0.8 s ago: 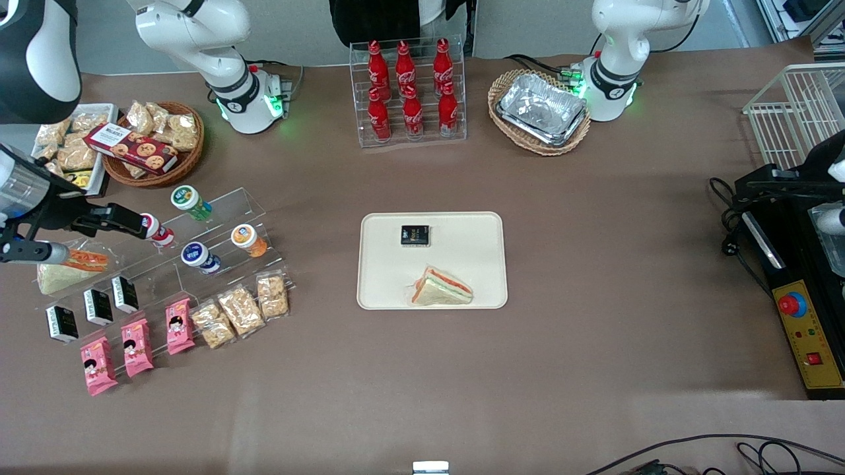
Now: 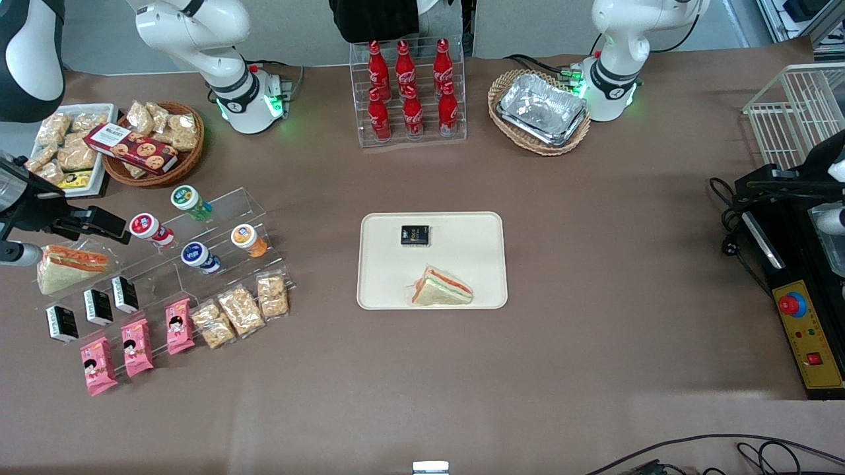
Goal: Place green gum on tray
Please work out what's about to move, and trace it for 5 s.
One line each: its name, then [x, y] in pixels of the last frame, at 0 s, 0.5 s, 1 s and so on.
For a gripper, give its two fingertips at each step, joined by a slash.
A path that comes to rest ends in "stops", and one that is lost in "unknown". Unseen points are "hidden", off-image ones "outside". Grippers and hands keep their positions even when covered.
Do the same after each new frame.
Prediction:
green gum bottle: [190, 202] [190, 202] [190, 202] [190, 202] [190, 202] [190, 202] [177, 194] [156, 180] [134, 167] [269, 172] [352, 215]
gripper: [82, 236]/[128, 239] [93, 214]/[140, 211] [122, 179]/[165, 175] [133, 184]/[174, 181] [153, 199]/[191, 198] [166, 202]/[200, 203] [176, 203]/[199, 204] [166, 204]/[189, 206] [111, 161]/[141, 161] [248, 162]/[277, 165] [365, 211]/[388, 215]

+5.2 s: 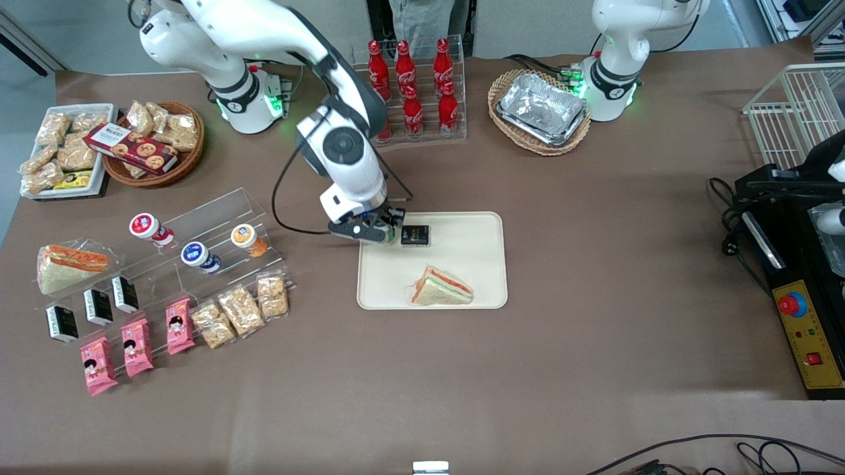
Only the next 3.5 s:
gripper: [373, 223]/[394, 227] [370, 231]/[390, 236] [369, 232]/[389, 237] [370, 234]/[392, 239] [365, 232]/[398, 239] [295, 224]/[335, 228] [156, 233]/[199, 230] [58, 218]/[109, 213]

